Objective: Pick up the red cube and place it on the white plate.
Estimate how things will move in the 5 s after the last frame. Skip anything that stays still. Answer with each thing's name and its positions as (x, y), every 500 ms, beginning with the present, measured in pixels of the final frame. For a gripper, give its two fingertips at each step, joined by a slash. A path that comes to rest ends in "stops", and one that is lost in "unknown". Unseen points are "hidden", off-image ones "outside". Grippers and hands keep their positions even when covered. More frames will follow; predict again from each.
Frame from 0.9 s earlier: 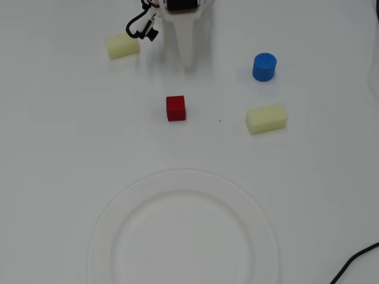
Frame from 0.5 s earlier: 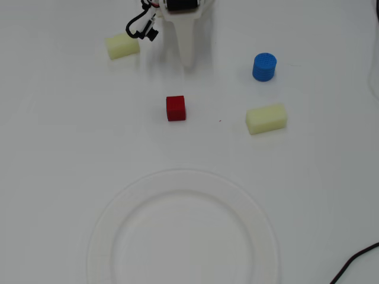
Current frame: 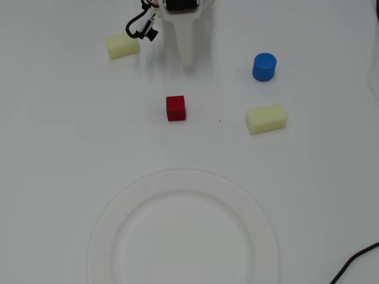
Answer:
red cube: (176, 108) (176, 108) (176, 108) (174, 107) (189, 105) (201, 172) (196, 213) (201, 232) (204, 235) (207, 237) (207, 238)
white robot gripper: (187, 67)/(187, 64) (177, 91)/(179, 78) (176, 124)/(175, 98) (173, 122)/(173, 102) (191, 119)/(189, 101) (205, 187)/(199, 165) (196, 222)/(192, 200) (191, 203)/(189, 190) (182, 141)/(181, 132) (173, 79)/(173, 74) (177, 71)/(177, 67)

